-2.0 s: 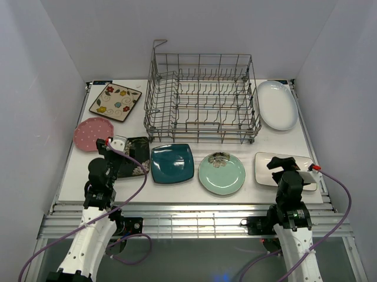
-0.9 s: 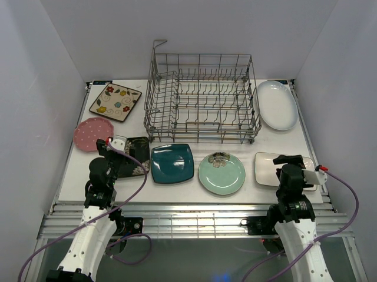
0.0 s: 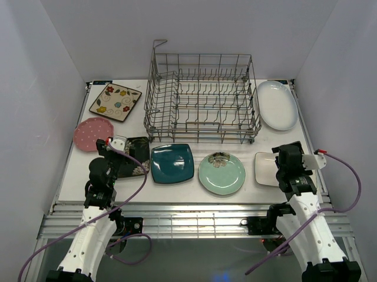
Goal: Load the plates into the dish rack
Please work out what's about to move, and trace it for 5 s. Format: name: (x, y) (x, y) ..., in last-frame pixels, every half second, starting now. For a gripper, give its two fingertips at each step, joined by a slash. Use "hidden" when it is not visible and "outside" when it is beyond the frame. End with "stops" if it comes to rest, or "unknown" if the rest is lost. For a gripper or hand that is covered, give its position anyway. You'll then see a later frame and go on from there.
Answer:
white oval plate: (276, 105) (276, 105) (276, 105) (276, 105) (276, 105) (276, 105) (275, 105) (277, 107) (280, 111) (283, 116) (285, 123)
robot's left gripper: (112, 139)/(133, 144) (112, 139)/(132, 144) (112, 139)/(132, 144) (112, 139)/(132, 144) (112, 139)/(132, 144) (112, 139)/(132, 144) (112, 139)/(132, 144) (112, 139)/(132, 144) (109, 138)/(130, 143) (110, 133)/(131, 140) (127, 118)/(146, 133)
robot's right gripper: (280, 148)/(288, 165) (285, 130)/(293, 148) (287, 125)/(292, 144) (282, 118)/(287, 135) (282, 120)/(286, 135) (284, 121)/(286, 133) (284, 126)/(285, 129) (284, 129)/(284, 130) (289, 130)/(289, 130) (295, 135)/(296, 136) (297, 142)/(297, 142)

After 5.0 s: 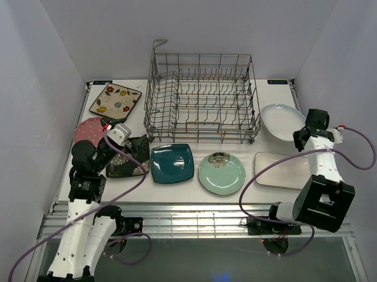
white oval plate: (285, 123) (285, 129) (285, 132) (284, 136) (284, 139) stops
robot's left gripper: (127, 118)/(146, 133) (164, 109)/(178, 128) (213, 116)/(221, 138) (240, 132)/(240, 155) (254, 141)/(250, 162) (269, 143)/(262, 163) (273, 146)/(267, 164) (272, 152)/(268, 164) (274, 152)/(271, 160) (277, 157)/(275, 162) (277, 160)/(277, 160)
robot's right gripper: (297, 142)/(297, 142) (298, 147)/(298, 148) (299, 150)/(299, 150) (299, 155)/(299, 155) (299, 157)/(299, 157) (300, 159)/(300, 159) (300, 159)/(300, 159) stops

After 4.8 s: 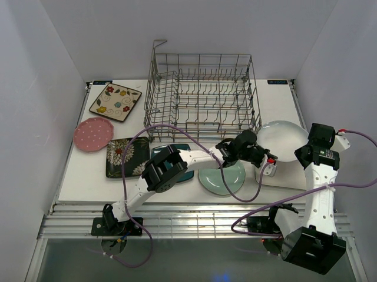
white oval plate: (284, 142) (287, 142) (292, 133) (296, 126) (298, 119) (299, 110) (296, 102) (289, 95) (282, 88) (273, 86) (263, 86)
robot's left gripper: (277, 160)/(277, 160) (281, 160)/(280, 161) (287, 154)/(287, 155) (291, 150)/(290, 151) (294, 144)/(294, 144) (296, 136)/(296, 136) (295, 129)/(295, 129) (293, 126)/(293, 127) (286, 115)/(286, 116) (274, 109)/(274, 109) (263, 110)/(263, 110)
robot's right gripper: (302, 158)/(303, 158) (306, 158)/(306, 158) (312, 149)/(312, 150) (315, 144)/(316, 145) (320, 137)/(320, 137) (323, 127)/(323, 127) (323, 118)/(324, 119) (320, 115)/(321, 115) (309, 101)/(310, 102) (292, 91)/(293, 92) (278, 89)/(279, 89)

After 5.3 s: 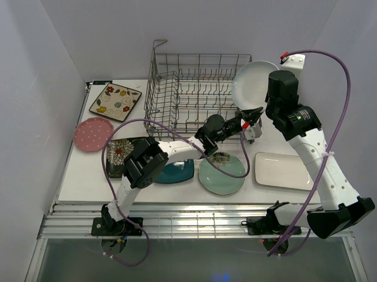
white oval plate: (257, 86) (259, 86) (259, 87) (256, 92) (251, 96) (248, 99) (245, 104) (243, 106) stops
robot's left gripper: (264, 110)/(264, 110) (266, 110)/(266, 110) (268, 110)/(268, 110) (265, 111)/(266, 111) (260, 114)/(260, 115) (256, 116)/(257, 116) (251, 121)/(254, 129) (243, 126)/(249, 145) (241, 117)/(249, 137) (231, 103)/(242, 123) (198, 85)/(217, 102)
robot's right gripper: (279, 89)/(280, 89) (279, 87)/(281, 87) (279, 86)/(280, 86) (274, 85)/(275, 85) (266, 89)/(267, 89) (261, 91)/(263, 90) (255, 96)/(256, 96) (255, 97)/(256, 96) (255, 98)/(256, 98) (256, 101)/(258, 101) (248, 102)/(257, 102)

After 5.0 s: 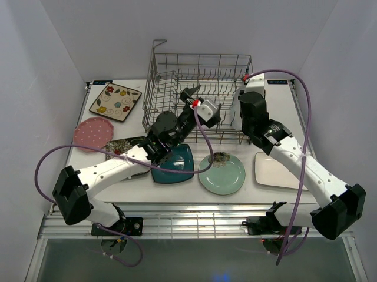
robot's left gripper: (201, 86)/(220, 103) (163, 85)/(184, 97) (144, 88)/(166, 96) (136, 91)/(159, 97) (139, 92)/(161, 99) (140, 94)/(162, 101) (141, 95)/(163, 103) (142, 97)/(163, 105) stops
robot's right gripper: (248, 103)/(256, 102) (246, 101)/(259, 101) (248, 107)/(263, 108) (243, 129)/(256, 129) (238, 152)/(250, 153) (235, 168)/(244, 171) (236, 175)/(243, 179) (235, 176)/(242, 180) (236, 179)/(243, 183) (236, 178)/(246, 184) (236, 181)/(247, 187)

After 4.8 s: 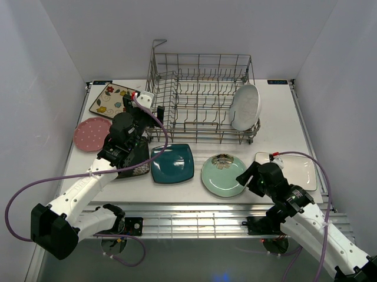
round green flower plate: (225, 175) (223, 174) (221, 173) (219, 172) (218, 171) (218, 171) (217, 169) (219, 170) (221, 170) (224, 170) (227, 164)
robot's right gripper: (237, 179)/(248, 185) (234, 184)/(245, 191) (229, 180)/(238, 186) (228, 178)/(234, 184) (231, 180)/(234, 184) (231, 180)/(233, 182) (232, 180)/(232, 180) (235, 180)/(235, 180) (238, 178)/(238, 178) (242, 176)/(242, 176) (246, 168)/(246, 168)

